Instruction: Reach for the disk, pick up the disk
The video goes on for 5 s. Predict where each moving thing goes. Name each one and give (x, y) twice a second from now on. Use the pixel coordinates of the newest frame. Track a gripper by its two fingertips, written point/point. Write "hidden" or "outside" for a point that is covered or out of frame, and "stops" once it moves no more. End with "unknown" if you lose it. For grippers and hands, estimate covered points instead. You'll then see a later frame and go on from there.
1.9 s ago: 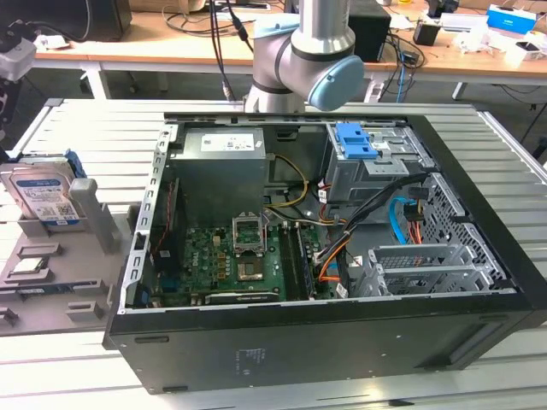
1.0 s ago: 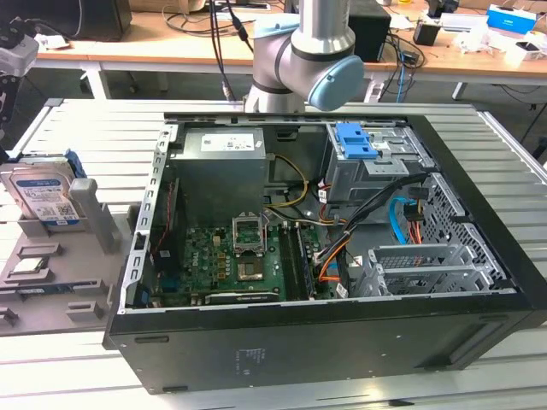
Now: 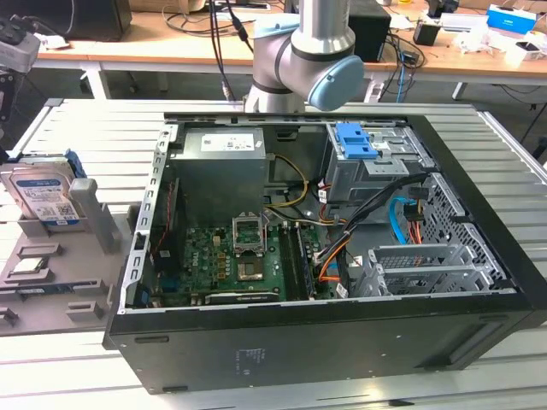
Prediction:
gripper: outside outside outside outside outside outside outside outside (2, 155)/outside (5, 149)/outside (7, 146)/outside

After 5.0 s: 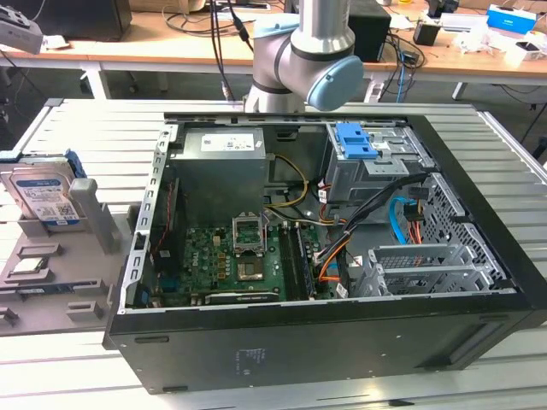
gripper: (7, 146)/outside (11, 140)/outside (15, 135)/outside (19, 129)/(2, 152) (23, 124)/(7, 146) (25, 121)/(9, 142) (27, 123)/(11, 144) (26, 125)/(11, 147) (20, 132)/(4, 154) (17, 137)/(0, 160) (17, 139)/(0, 162)

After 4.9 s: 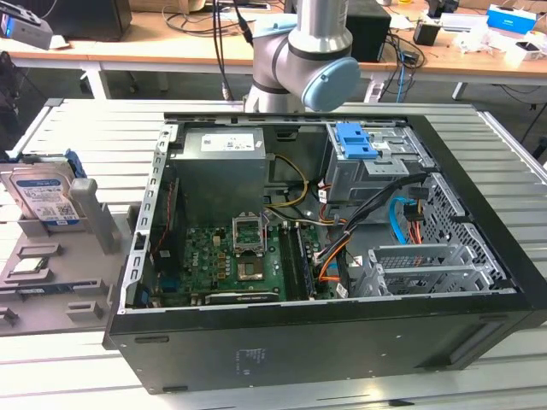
gripper: (17, 138)/(0, 161) (19, 141)/(2, 164) (21, 145)/(5, 168) (22, 149)/(7, 172) (25, 154)/(10, 178) (27, 157)/(12, 180) (28, 159)/(14, 182) (29, 161)/(14, 184) (30, 162)/(15, 185) stops

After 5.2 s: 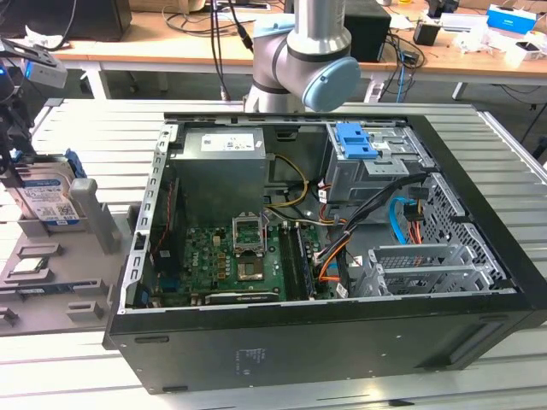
gripper: (31, 165)/(17, 188) (32, 166)/(18, 189) (33, 167)/(19, 190) (33, 168)/(20, 191) (34, 169)/(20, 192) (34, 169)/(20, 192) (34, 169)/(20, 192) (34, 170)/(21, 192) (32, 176)/(24, 188) stops

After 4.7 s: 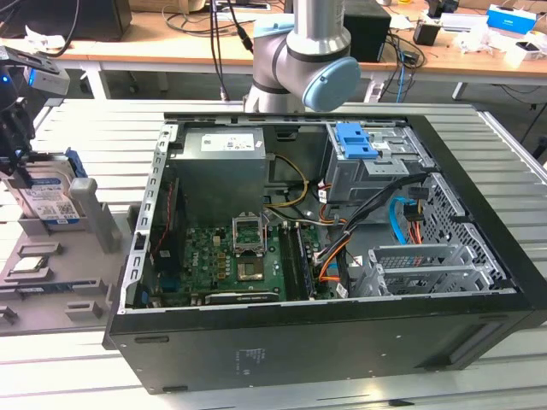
hard disk in blue caddy: (49, 190) (49, 190) (48, 188) (45, 183) (43, 177) (41, 171) (37, 164) (33, 156) (28, 146) (23, 134) (17, 121)
gripper: (32, 176)/(24, 188) (32, 176)/(24, 189) (31, 175)/(24, 187) (27, 168)/(19, 181) (22, 161)/(14, 174) (19, 155)/(10, 168) (13, 146)/(4, 159) (7, 136)/outside (0, 125)/outside outside outside

